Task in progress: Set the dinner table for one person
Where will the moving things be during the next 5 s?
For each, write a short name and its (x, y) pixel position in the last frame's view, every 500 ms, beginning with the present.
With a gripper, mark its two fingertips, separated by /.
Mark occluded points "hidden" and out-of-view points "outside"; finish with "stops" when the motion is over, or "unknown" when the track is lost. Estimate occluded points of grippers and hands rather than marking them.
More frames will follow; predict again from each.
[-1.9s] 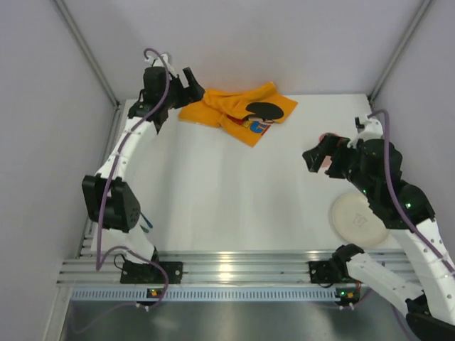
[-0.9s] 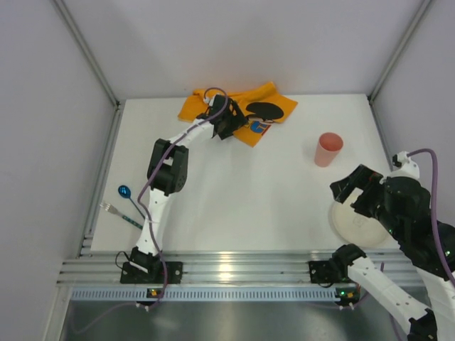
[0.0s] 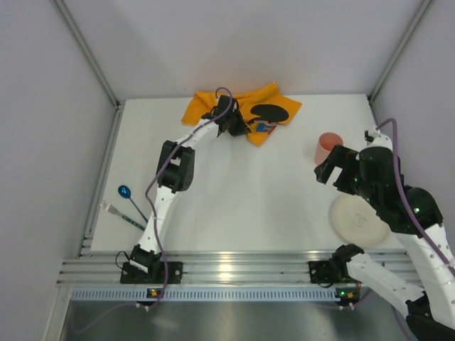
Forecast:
orange Mickey Mouse placemat: (242, 112) (231, 156) (223, 172) (221, 174) (229, 173) (239, 175) stops
pink cup: (328, 149) (328, 149) (328, 149) (328, 149) (328, 149) (328, 150) (353, 152) (367, 159) (370, 168) (369, 179) (360, 187)
robot's left gripper: (249, 131)/(249, 131) (203, 175)/(203, 175) (190, 194)/(190, 194) (194, 195)/(194, 195) (192, 195)/(192, 195) (181, 194)/(181, 194) (163, 191)/(186, 187) (178, 183)/(201, 177) (193, 192)/(216, 188) (194, 192)/(217, 189) (198, 194)/(220, 192)
robot's right gripper: (316, 168)/(344, 177) (260, 143)/(283, 147) (253, 180)/(273, 182) (242, 174)/(258, 176) (261, 180)/(262, 180) (295, 170)/(296, 170) (292, 173)/(310, 175) (300, 152)/(320, 155) (379, 140)/(396, 152) (376, 179)/(391, 192) (365, 176)/(375, 188)

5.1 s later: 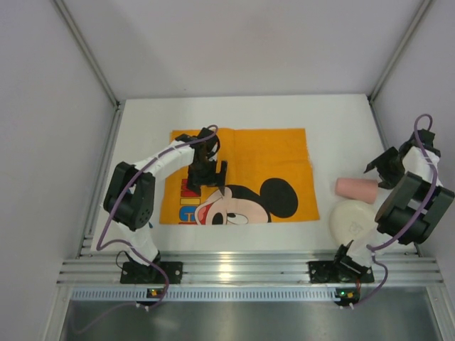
pink cup: (357, 189) (351, 191) (344, 183) (316, 134) (300, 132) (287, 141) stops
cream plate: (358, 225) (357, 229) (354, 230) (352, 229) (353, 229) (353, 229) (353, 229) (353, 229) (353, 229) (353, 229) (349, 227)
robot's left gripper: (201, 194)/(223, 194) (204, 193)/(226, 193) (204, 193)/(226, 193) (193, 188)/(217, 187) (188, 195)/(212, 193) (188, 197)/(212, 195) (189, 197)/(213, 196) (191, 192)/(215, 190) (196, 197)/(219, 196) stops
robot's right gripper: (366, 173)/(376, 185) (360, 184)/(363, 190) (361, 173)/(361, 173) (305, 113)/(305, 113) (294, 114)/(295, 114) (279, 125)/(280, 125) (277, 132)/(290, 133) (281, 100)/(304, 104) (321, 186)/(345, 194) (316, 214)/(332, 220) (323, 217)/(325, 218)

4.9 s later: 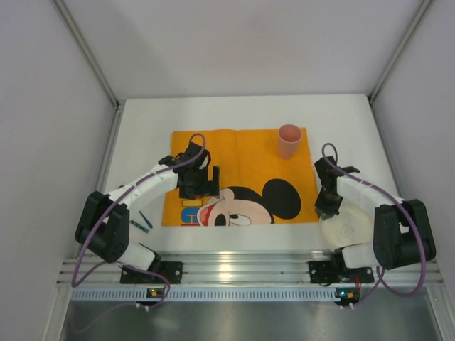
cream plate: (348, 227) (352, 226) (325, 183) (267, 167) (247, 171) (238, 171) stops
blue spoon: (135, 205) (135, 205) (135, 205) (135, 205) (135, 205) (135, 205) (135, 205) (136, 204) (137, 202) (137, 196) (144, 178)
robot's left gripper: (195, 198)/(219, 197) (197, 195)/(220, 194) (191, 192)/(214, 191) (158, 186)/(182, 178) (152, 195)/(176, 187) (141, 201)/(166, 190) (131, 208)/(152, 193) (133, 214)/(151, 198) (133, 206)/(142, 196) (135, 191)/(135, 191) (129, 177)/(129, 177)
robot's right gripper: (322, 216)/(324, 217) (327, 216)/(327, 216) (300, 169)/(300, 169) (237, 158)/(238, 158) (223, 173)/(223, 173) (205, 185)/(220, 181) (210, 160)/(231, 153) (231, 174)/(251, 165) (234, 180)/(253, 171) (235, 181)/(254, 172) (245, 174)/(264, 167)

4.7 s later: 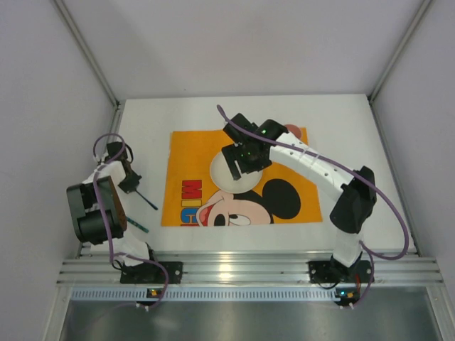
blue spoon: (137, 192) (150, 167) (183, 150) (214, 146) (237, 153) (271, 172) (278, 182) stops
robot's left gripper: (134, 189)/(134, 189) (130, 158)/(130, 158) (198, 137)/(198, 137) (216, 143)/(216, 143) (210, 151)/(222, 146) (193, 165)/(215, 157) (190, 167)/(213, 160) (188, 169)/(211, 162) (188, 170)/(210, 163) (138, 188)/(158, 172) (118, 219)/(133, 199)
robot's right gripper: (237, 178)/(257, 170) (252, 172)/(273, 167) (225, 173)/(242, 171) (214, 167)/(222, 167) (232, 173)/(232, 173) (274, 198)/(274, 198) (278, 202)/(278, 202) (276, 193)/(276, 193) (276, 193)/(281, 194) (284, 189)/(293, 190) (287, 190)/(298, 191)

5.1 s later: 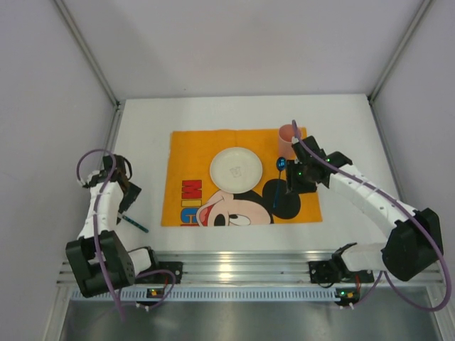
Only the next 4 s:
green-handled fork: (124, 217) (124, 217) (125, 210) (119, 186) (176, 160) (186, 178) (186, 182) stops
robot's left gripper: (118, 221)/(132, 201) (121, 226)/(132, 209) (124, 209)/(124, 208) (118, 187)/(119, 187) (182, 147)/(183, 147) (188, 175)/(188, 174) (184, 179)/(188, 179) (170, 162)/(193, 158) (153, 175)/(177, 171)
robot's right gripper: (287, 191)/(298, 191) (286, 191)/(296, 190) (284, 188)/(294, 188) (283, 187)/(293, 187) (286, 187)/(297, 187) (293, 197)/(304, 198) (293, 197)/(305, 198) (287, 177)/(312, 179) (296, 199)/(319, 205)

